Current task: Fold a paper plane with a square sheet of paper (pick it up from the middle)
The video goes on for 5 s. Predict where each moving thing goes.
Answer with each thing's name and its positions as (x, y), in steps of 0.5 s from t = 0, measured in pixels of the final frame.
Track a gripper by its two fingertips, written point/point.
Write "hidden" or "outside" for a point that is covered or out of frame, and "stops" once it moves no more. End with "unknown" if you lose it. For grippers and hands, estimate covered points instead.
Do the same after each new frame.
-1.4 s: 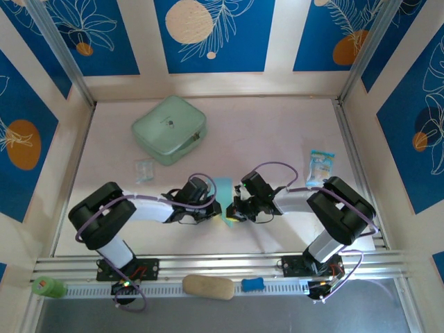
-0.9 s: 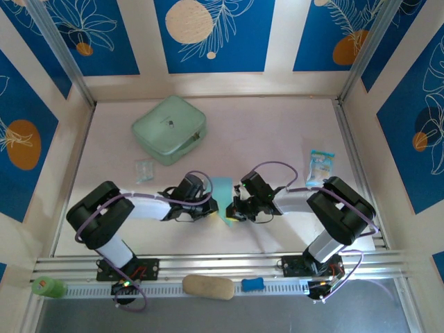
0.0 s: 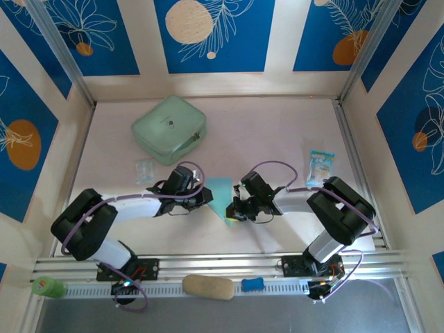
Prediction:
robot's left gripper: (211, 198)/(212, 198) (209, 201)/(210, 201) (206, 197)/(207, 196) (218, 202)/(219, 202) (218, 202)/(219, 202) (218, 202)/(218, 202) (218, 202)/(218, 202) (218, 202)/(218, 202) (216, 203)/(216, 203) (207, 201)/(213, 198) (201, 200)/(210, 195)
robot's right gripper: (227, 216)/(227, 216) (228, 216)/(228, 216) (231, 217)/(231, 217) (234, 216)/(234, 216) (224, 211)/(224, 211) (234, 219)/(234, 219) (225, 210)/(225, 210) (237, 223)/(238, 223) (239, 213)/(240, 214) (231, 208)/(236, 209) (232, 205)/(233, 205)

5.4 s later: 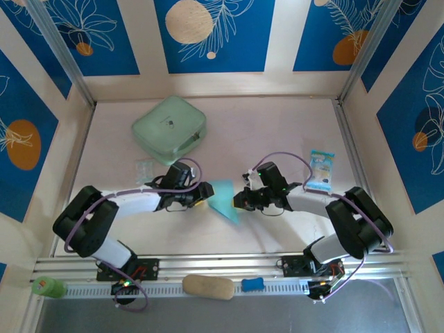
light blue folded paper: (219, 198) (220, 200) (221, 201) (210, 196) (210, 196) (207, 195) stops
robot's left gripper: (203, 199)/(212, 194) (210, 199)/(216, 195) (215, 193)/(215, 193) (206, 188)/(206, 188) stops
robot's right gripper: (233, 204)/(233, 204) (235, 205)/(235, 205) (237, 207)/(239, 207) (236, 207)/(243, 205) (228, 219)/(236, 211) (221, 215)/(227, 208) (223, 212)/(225, 209) stops

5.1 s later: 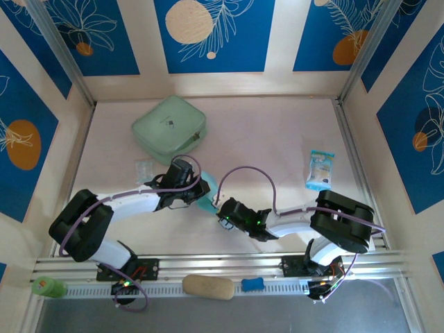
light blue folded paper: (206, 194) (206, 196) (206, 198) (205, 200) (204, 201) stops
robot's left gripper: (209, 190)/(209, 190) (201, 190)/(208, 186) (199, 192)/(207, 187) (197, 191)/(206, 186) (194, 190)/(201, 186) (201, 196)/(203, 195) (207, 196)/(208, 196) stops
robot's right gripper: (222, 209)/(224, 206) (223, 209)/(223, 209) (222, 212)/(224, 210) (221, 214)/(222, 213) (218, 214)/(219, 213) stops

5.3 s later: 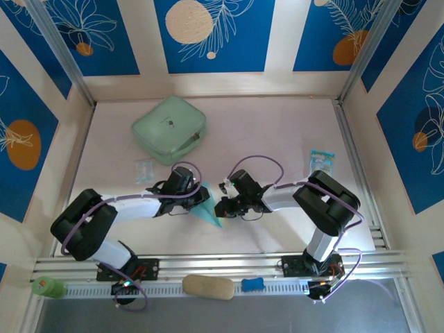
robot's right gripper: (215, 214)/(215, 214) (215, 215)/(215, 215) (215, 215)/(215, 215) (215, 215)/(215, 215) (215, 215)/(215, 215) (216, 216)/(217, 217) (218, 221)/(219, 222) (221, 225)/(221, 225) stops

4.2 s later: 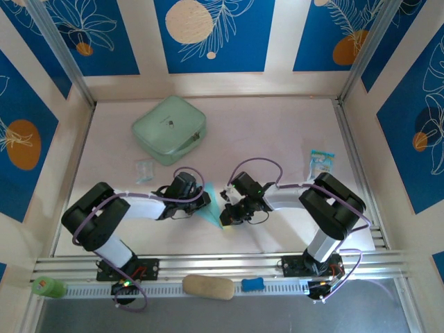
robot's right gripper: (222, 224)/(222, 224) (222, 226)/(222, 226) (223, 227)/(223, 227) (227, 230)/(228, 230) (213, 213)/(213, 213) (216, 221)/(217, 221) (221, 228)/(222, 228) (213, 216)/(213, 216) (220, 231)/(221, 231) (221, 221)/(221, 221) (213, 214)/(214, 214)

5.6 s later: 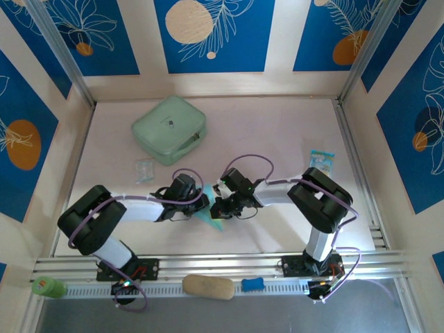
robot's left gripper: (207, 202)/(207, 202) (206, 199)/(206, 199) (209, 206)/(209, 206) (204, 200)/(204, 200) (194, 191)/(194, 191) (190, 184)/(190, 183) (205, 195)/(206, 194) (205, 198)/(205, 198) stops
robot's right gripper: (212, 218)/(213, 218) (214, 219)/(214, 219) (214, 219)/(214, 219) (215, 219)/(215, 219) (215, 219)/(215, 219) (216, 219)/(216, 219) (217, 219)/(217, 219) (215, 214)/(215, 214) (211, 214)/(211, 214) (225, 229)/(225, 229) (228, 231)/(228, 231)

